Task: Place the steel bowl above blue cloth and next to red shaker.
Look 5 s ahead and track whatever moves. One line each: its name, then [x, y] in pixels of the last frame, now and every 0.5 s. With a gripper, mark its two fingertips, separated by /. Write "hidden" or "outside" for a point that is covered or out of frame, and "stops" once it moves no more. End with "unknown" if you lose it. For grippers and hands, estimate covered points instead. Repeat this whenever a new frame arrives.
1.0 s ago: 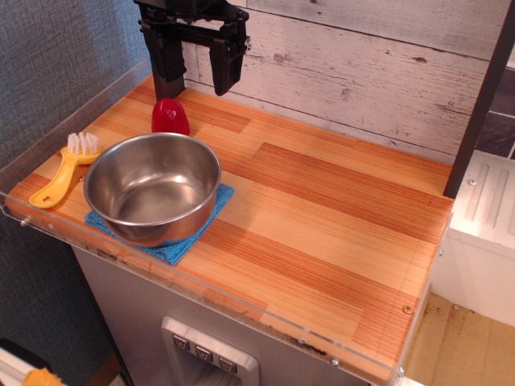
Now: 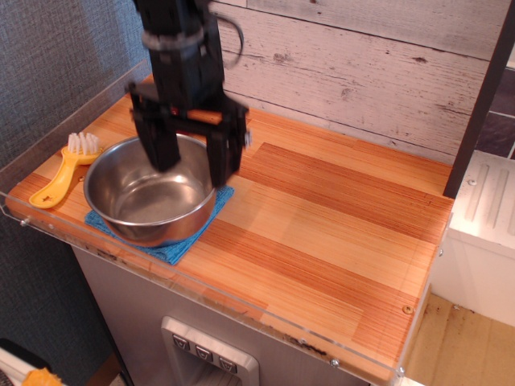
steel bowl: [152, 189] [152, 189] [152, 189] [146, 180] [137, 164] [198, 96] [233, 134] [241, 136] [249, 136] [253, 140] [253, 141]
black robot gripper: [167, 169]/[220, 186] [167, 211]/[216, 227] [173, 226]/[208, 240] [175, 206]/[197, 215] [168, 170]/[186, 177] [231, 106]/[244, 113] [262, 148]/[274, 154] [270, 151]/[282, 158] [278, 151]/[294, 158] [257, 120]/[298, 129] [215, 42]/[265, 54]

